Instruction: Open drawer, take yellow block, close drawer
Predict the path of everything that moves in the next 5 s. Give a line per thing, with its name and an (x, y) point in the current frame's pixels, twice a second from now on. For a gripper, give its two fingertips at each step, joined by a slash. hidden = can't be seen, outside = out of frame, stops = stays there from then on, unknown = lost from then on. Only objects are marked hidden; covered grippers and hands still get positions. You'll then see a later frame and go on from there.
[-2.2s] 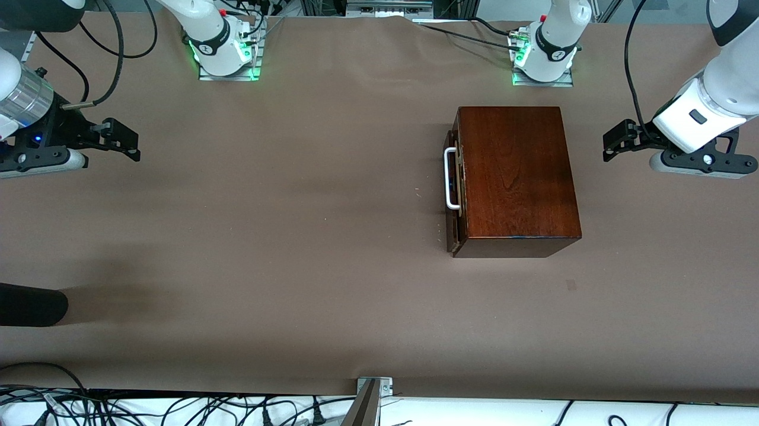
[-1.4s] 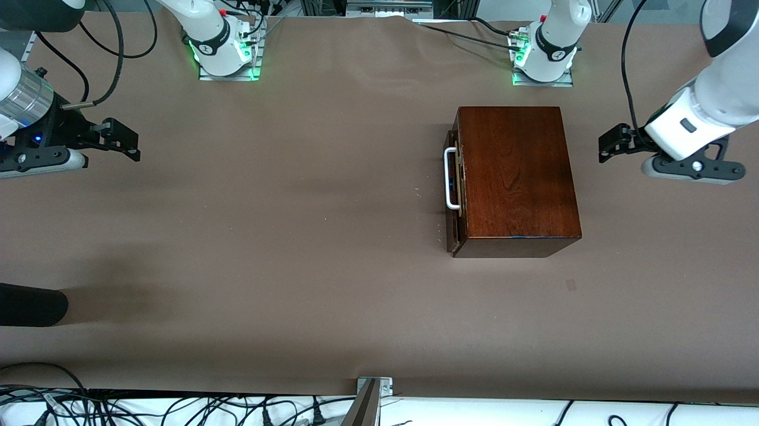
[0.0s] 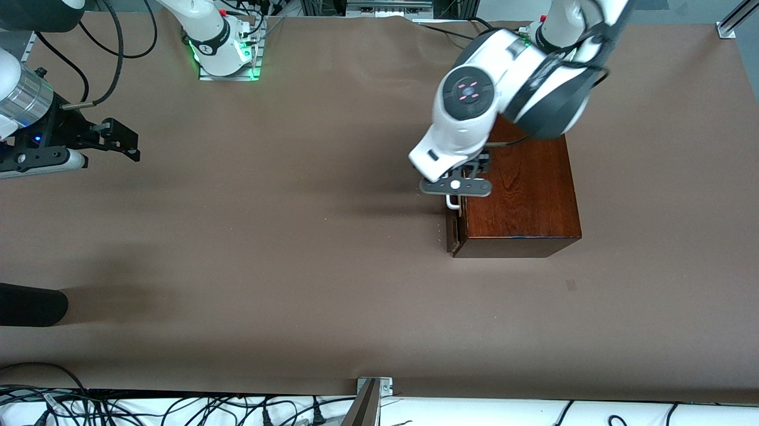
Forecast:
wooden drawer with white handle: (506, 179) (506, 179) (506, 179) (505, 179) (502, 179) (487, 179) (471, 179) (460, 179) stops
yellow block: hidden hidden hidden hidden hidden (449, 162) (441, 162) (429, 162) stops
robot's left gripper: (432, 166)/(471, 167) (422, 176)/(457, 174) (421, 174)/(455, 170) (417, 178)/(450, 174) (411, 179)/(443, 174) (396, 178)/(428, 174) (384, 180)/(416, 174) (369, 176)/(402, 171) (395, 164)/(433, 159) (497, 181)/(542, 178) (588, 179)/(638, 183)
robot's right gripper: (89, 164)/(136, 158) (89, 164)/(136, 158) (89, 164)/(136, 158) (91, 164)/(138, 158) (91, 164)/(138, 158) (91, 164)/(138, 158) (91, 164)/(138, 158) (90, 164)/(137, 158) (89, 164)/(136, 159) (95, 169)/(141, 164) (156, 180)/(197, 162)

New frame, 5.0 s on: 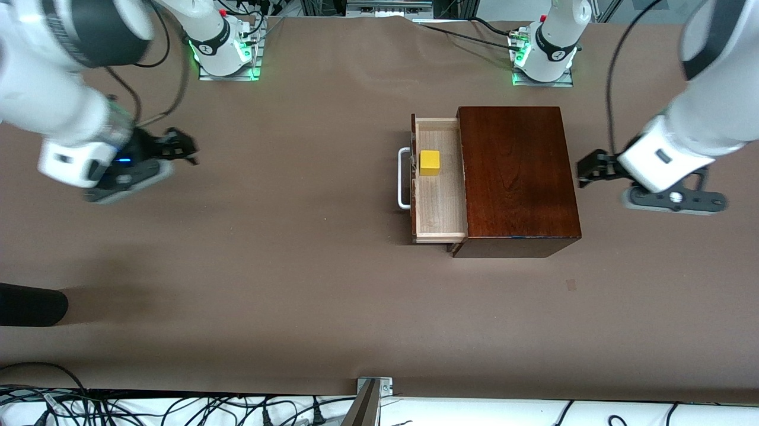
yellow block: (429, 162) (429, 162) (429, 162) (429, 162) (429, 162) (429, 162) (379, 178) (314, 199) (271, 209) (241, 213) (212, 217)
robot's left gripper: (587, 179)/(637, 183) (623, 184)/(673, 190) (621, 174)/(669, 177) (615, 170)/(662, 174) (614, 170)/(661, 174) (614, 170)/(661, 174) (614, 169)/(661, 173) (608, 164)/(655, 169) (547, 130)/(589, 147) (442, 98)/(471, 126) (396, 125)/(412, 159)
robot's right gripper: (155, 180)/(196, 162) (298, 166)/(325, 136) (396, 157)/(410, 126) (426, 167)/(431, 137) (429, 173)/(432, 145) (428, 176)/(430, 155) (432, 172)/(435, 155) (343, 190)/(357, 169) (191, 231)/(213, 216) (180, 235)/(200, 229) (189, 222)/(207, 219)

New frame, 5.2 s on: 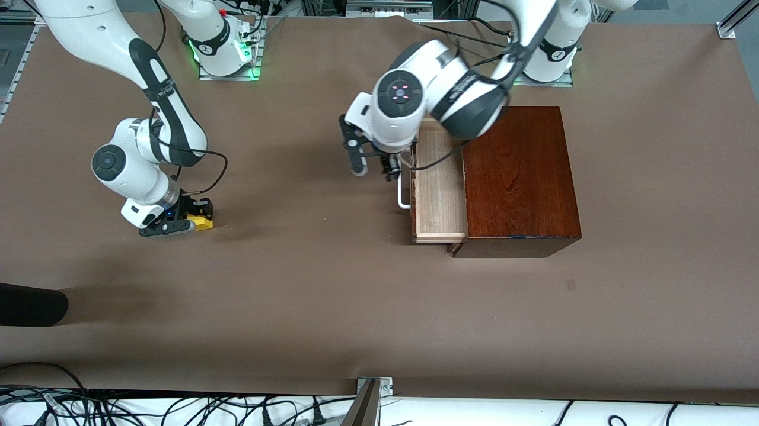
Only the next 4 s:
wooden drawer with white handle: (460, 179) (460, 179) (477, 179) (494, 179) (499, 179) (504, 179) stops
robot's left gripper: (380, 138)/(389, 172) (382, 149)/(382, 181) (410, 148)/(412, 180) (431, 149)/(437, 181) (439, 152)/(446, 184) (441, 153)/(451, 189) (558, 192)/(590, 228) (601, 210)/(648, 227) (629, 187)/(677, 190)
robot's right gripper: (191, 221)/(208, 218) (178, 226)/(208, 222) (133, 200)/(170, 195) (91, 164)/(135, 159) (95, 176)/(140, 170) (92, 176)/(137, 171) (93, 176)/(138, 171) (98, 180)/(142, 174) (117, 191)/(160, 185)

